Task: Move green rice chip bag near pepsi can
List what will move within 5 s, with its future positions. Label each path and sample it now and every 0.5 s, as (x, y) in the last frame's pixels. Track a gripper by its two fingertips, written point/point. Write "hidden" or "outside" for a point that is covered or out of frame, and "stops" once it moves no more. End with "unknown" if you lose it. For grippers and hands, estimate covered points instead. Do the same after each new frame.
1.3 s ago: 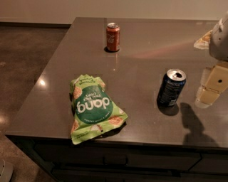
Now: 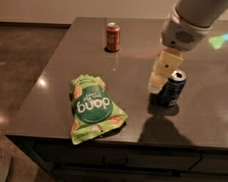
green rice chip bag: (94, 109) (94, 109) (94, 109) (94, 109) (94, 109) (94, 109) (94, 108) (94, 107) (100, 102) (108, 94) (120, 88)
robot gripper: (153, 91)/(163, 41) (130, 93)/(144, 43) (113, 98)/(128, 49) (102, 105)/(118, 55) (94, 109)/(110, 61) (86, 113)/(101, 65) (84, 111)/(97, 74) (85, 108)/(95, 85) (93, 100)/(99, 86) (103, 90)/(106, 82) (115, 84)/(118, 79)

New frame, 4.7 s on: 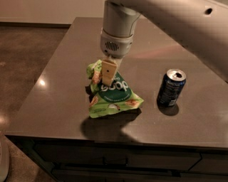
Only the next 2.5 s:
green rice chip bag: (111, 91) (122, 87) (129, 85) (136, 83) (137, 84) (136, 86)
blue pepsi can: (171, 88) (171, 88) (171, 88) (177, 86) (179, 86) (179, 86)
robot gripper: (107, 86)/(109, 81) (118, 83)/(120, 78) (126, 80)/(128, 75) (132, 79)/(135, 74) (133, 81)/(139, 61) (131, 83)/(142, 50)

